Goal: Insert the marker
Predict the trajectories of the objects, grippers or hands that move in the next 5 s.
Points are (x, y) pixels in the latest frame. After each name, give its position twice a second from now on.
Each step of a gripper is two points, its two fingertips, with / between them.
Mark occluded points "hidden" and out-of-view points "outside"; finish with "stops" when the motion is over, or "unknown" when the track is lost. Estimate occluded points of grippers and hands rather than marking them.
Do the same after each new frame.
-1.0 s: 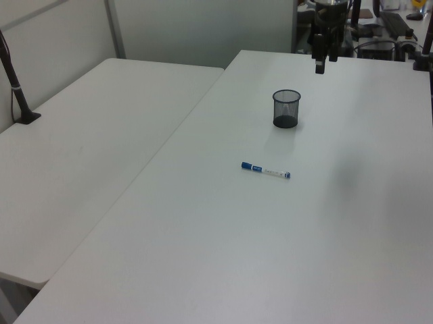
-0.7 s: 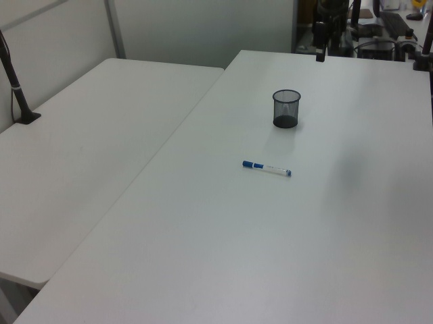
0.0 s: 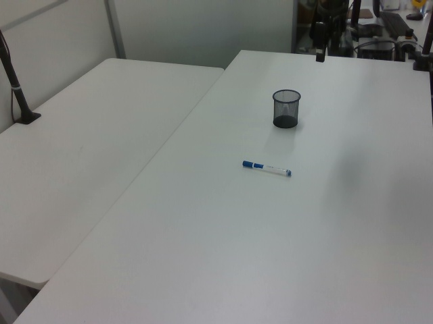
blue and white marker: (267, 169) (267, 169) (267, 169) (267, 169) (267, 169) (267, 169) (267, 169) (267, 169) (267, 169) (266, 167) (265, 122)
gripper: (334, 51)/(320, 62) (334, 52)/(321, 62) (330, 62)/(318, 73) (317, 92)/(307, 106) (294, 124)/(286, 139) (280, 147)/(273, 158) (274, 157)/(269, 166) (254, 158)/(247, 166) (252, 162)/(246, 169) (249, 164)/(247, 167) (240, 129)/(237, 132)

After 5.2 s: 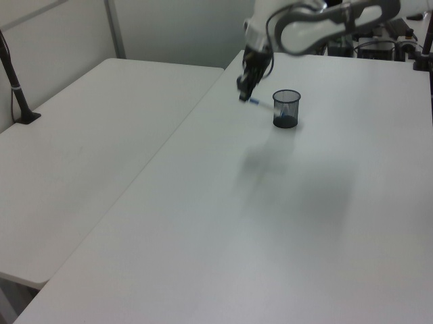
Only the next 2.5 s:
blue and white marker: (264, 106) (277, 65) (280, 59) (277, 74) (279, 83) (282, 103)
gripper: (246, 98)/(243, 101) (265, 43)/(261, 45) (269, 49)/(266, 51) (266, 61)/(263, 63) (269, 61)/(262, 64) (275, 66)/(264, 71)

